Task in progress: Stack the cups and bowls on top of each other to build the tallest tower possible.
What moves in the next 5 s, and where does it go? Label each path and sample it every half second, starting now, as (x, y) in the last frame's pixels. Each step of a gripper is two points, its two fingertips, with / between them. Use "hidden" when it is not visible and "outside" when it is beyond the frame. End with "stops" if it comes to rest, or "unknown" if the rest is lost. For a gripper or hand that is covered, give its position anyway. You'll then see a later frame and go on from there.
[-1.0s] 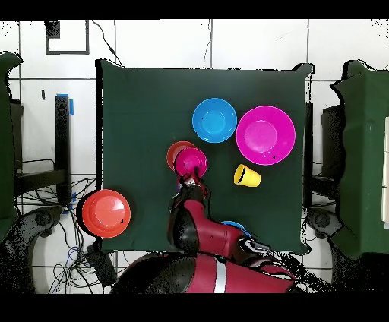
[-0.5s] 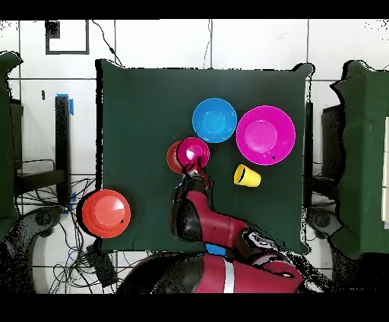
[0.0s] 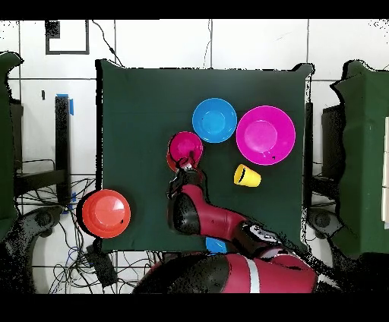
small pink bowl: (186, 148) (179, 151) (177, 157) (173, 157) (167, 157) (162, 157) (161, 156) (171, 155) (185, 155) (190, 154) (188, 151)
small orange-red bowl: (182, 157) (175, 157) (172, 157) (169, 156) (167, 155) (167, 154) (167, 154) (169, 155) (174, 156) stops
gripper: (194, 153)/(194, 153) (186, 157)/(186, 157) (179, 165)/(179, 165) (176, 166)/(176, 166) (171, 164)/(171, 164) (166, 164)/(166, 164) (166, 163)/(166, 163) (181, 162)/(181, 162) (193, 164)/(193, 164) (195, 163)/(195, 163) (195, 158)/(195, 158)

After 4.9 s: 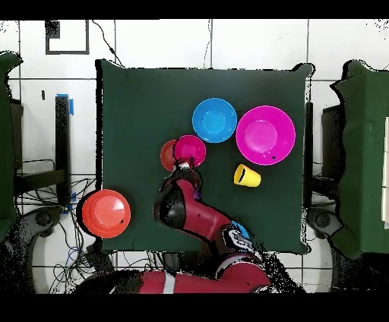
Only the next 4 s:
small pink bowl: (190, 151) (184, 148) (177, 146) (171, 145) (170, 146) (171, 148) (173, 151) (176, 153) (176, 152)
small orange-red bowl: (176, 156) (172, 152) stops
gripper: (195, 159)/(195, 159) (190, 156)/(190, 156) (183, 154)/(183, 154) (178, 153)/(178, 153) (178, 154)/(178, 154) (178, 155)/(178, 155) (181, 159)/(181, 159) (185, 155)/(190, 165) (187, 156)/(192, 165)

